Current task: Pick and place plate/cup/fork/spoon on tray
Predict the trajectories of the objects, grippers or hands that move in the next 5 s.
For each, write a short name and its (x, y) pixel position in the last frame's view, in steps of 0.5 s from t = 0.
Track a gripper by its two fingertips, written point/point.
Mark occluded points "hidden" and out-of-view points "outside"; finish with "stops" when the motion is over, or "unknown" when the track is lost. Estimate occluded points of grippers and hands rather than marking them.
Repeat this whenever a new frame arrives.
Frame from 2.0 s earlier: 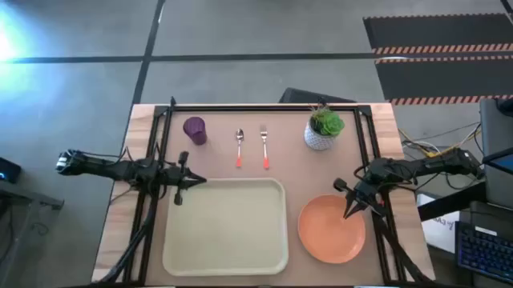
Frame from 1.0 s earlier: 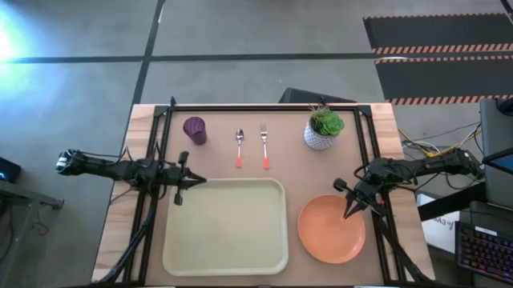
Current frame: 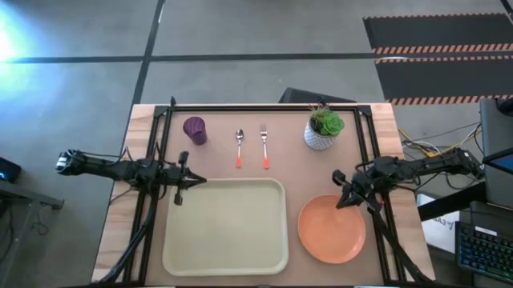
robot's left gripper: (207, 181)/(207, 181) (207, 181)/(207, 181) (201, 169)/(201, 169) (187, 152)/(187, 152) (182, 136)/(182, 136) (180, 121)/(180, 121) (202, 118)/(202, 118) (203, 127)/(203, 127) (204, 128)/(204, 128) (206, 126)/(206, 126) (209, 127)/(209, 127)
robot's right gripper: (333, 207)/(333, 207) (324, 158)/(324, 158) (328, 150)/(328, 149) (328, 149)/(328, 149) (331, 145)/(331, 145) (338, 138)/(338, 134) (329, 173)/(332, 169) (323, 202)/(325, 197) (334, 202)/(337, 198) (339, 201)/(341, 197) (334, 204)/(336, 200)

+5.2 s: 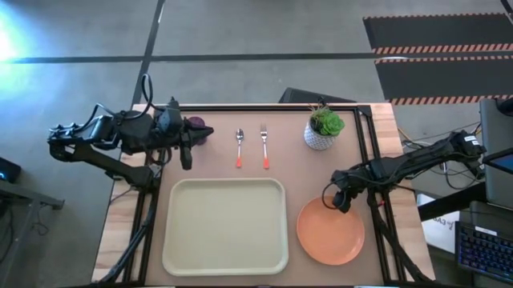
orange plate: (330, 230) (297, 210) (270, 209) (258, 217) (245, 226) (235, 234) (236, 238) (236, 238) (236, 239) (242, 238) (258, 233)
beige tray: (226, 226) (219, 226) (219, 226) (219, 226) (219, 226) (219, 226) (219, 226) (219, 226) (219, 227) (225, 226) (241, 222)
robot's right gripper: (334, 203)/(336, 200) (313, 187)/(313, 187) (285, 180)/(286, 180) (240, 205)/(240, 205) (240, 207)/(240, 207) (240, 204)/(240, 203) (239, 206)/(239, 203) (244, 191)/(245, 185) (268, 199)/(268, 199) (280, 204)/(280, 204) (298, 194)/(298, 194)

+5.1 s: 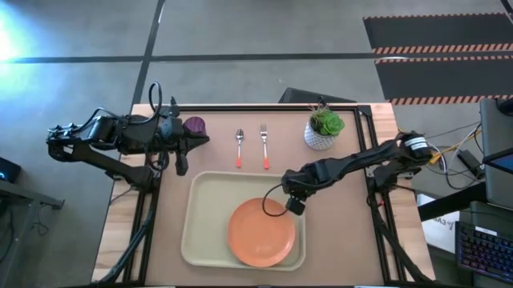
orange plate: (261, 232) (263, 232) (264, 233) (274, 231) (277, 230) (277, 230) (276, 230) (275, 228) stops
beige tray: (244, 221) (246, 221) (247, 221) (257, 219) (259, 219) (259, 219) (259, 219) stops
robot's left gripper: (206, 136)/(206, 136) (206, 136)/(206, 136) (206, 135)/(206, 135) (207, 135)/(207, 135) (207, 135)/(207, 135) (207, 135)/(207, 135) (207, 135)/(207, 135) (207, 135)/(207, 135) (207, 135)/(207, 135) (202, 122)/(202, 122) (197, 124)/(198, 126)
robot's right gripper: (293, 195)/(293, 195) (296, 209)/(296, 209) (300, 219)/(300, 219) (315, 212)/(315, 212) (317, 230)/(317, 229) (316, 265)/(316, 265) (312, 286)/(312, 286) (316, 270)/(316, 270) (319, 259)/(319, 259) (306, 232)/(306, 232) (308, 189)/(309, 187)

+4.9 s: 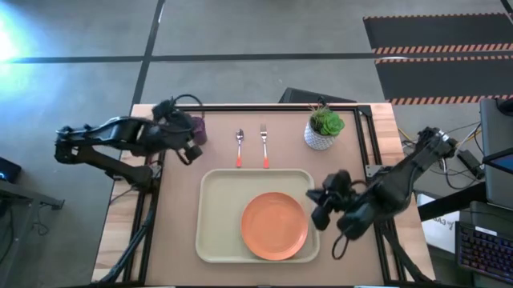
robot's left gripper: (196, 121)/(197, 121) (201, 117)/(206, 123) (197, 125)/(202, 131) (190, 131)/(195, 137) (195, 128)/(199, 133) (197, 130)/(200, 136) (196, 132)/(196, 133) (199, 144)/(199, 144) (212, 175)/(212, 175) (214, 191)/(214, 191) (218, 189)/(218, 189)
robot's right gripper: (307, 194)/(308, 193) (311, 183)/(312, 181) (315, 160)/(317, 158) (315, 163)/(316, 160) stops

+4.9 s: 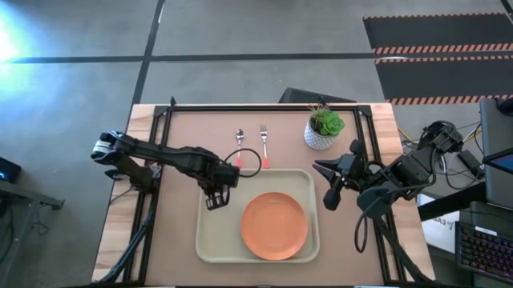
orange plate: (274, 226) (274, 226) (274, 226) (274, 226) (274, 226) (274, 226) (274, 226) (274, 226) (274, 226) (271, 226) (256, 226)
robot's left gripper: (217, 187)/(217, 187) (218, 192)/(218, 192) (218, 191)/(218, 191) (220, 192)/(221, 194) (223, 188)/(224, 194) (234, 160)/(236, 167) (222, 132)/(226, 139) (220, 132)/(223, 139) stops
robot's right gripper: (313, 165)/(315, 163) (313, 166)/(314, 164) (313, 167)/(314, 164) (313, 167)/(314, 164) (312, 167)/(314, 165) (316, 179)/(317, 178) (312, 208)/(312, 207) (308, 222)/(308, 221) (310, 220)/(310, 220) (307, 220)/(307, 220) (284, 217)/(284, 217)

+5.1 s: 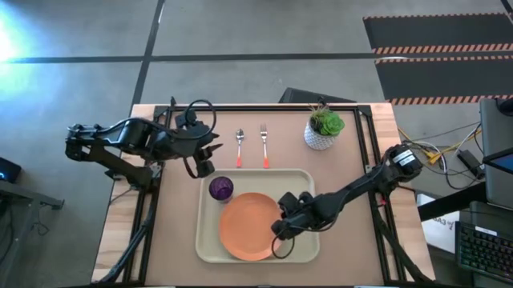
robot's left gripper: (216, 134)/(219, 141) (215, 134)/(218, 141) (210, 135)/(213, 142) (207, 133)/(209, 141) (207, 134)/(209, 141) (202, 131)/(204, 138) (184, 126)/(186, 134) (166, 120)/(168, 127) stops
robot's right gripper: (281, 215)/(281, 215) (281, 197)/(282, 197) (263, 167)/(266, 163) (252, 149)/(256, 146) (237, 148)/(241, 145) (238, 145)/(243, 142) (238, 141)/(243, 140) (237, 146)/(241, 146) (237, 149)/(241, 149) (240, 153)/(245, 152) (244, 154)/(249, 153)

